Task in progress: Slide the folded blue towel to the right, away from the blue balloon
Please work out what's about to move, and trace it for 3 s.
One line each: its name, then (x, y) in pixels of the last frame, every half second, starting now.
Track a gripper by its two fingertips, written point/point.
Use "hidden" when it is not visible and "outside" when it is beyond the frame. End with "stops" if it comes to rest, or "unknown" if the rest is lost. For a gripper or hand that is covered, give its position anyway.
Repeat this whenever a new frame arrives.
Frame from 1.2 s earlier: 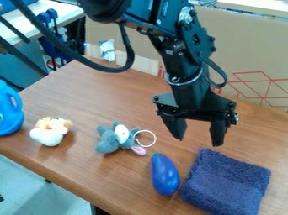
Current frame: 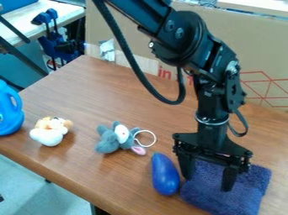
folded blue towel: (226, 183) (246, 176) (265, 166) (266, 154) stops
black robot gripper: (188, 179)/(226, 191) (207, 169)/(244, 182) (225, 160)/(261, 173) (223, 135)/(256, 140) (224, 129)/(256, 131) (210, 123)/(248, 129) (202, 119)/(243, 128)

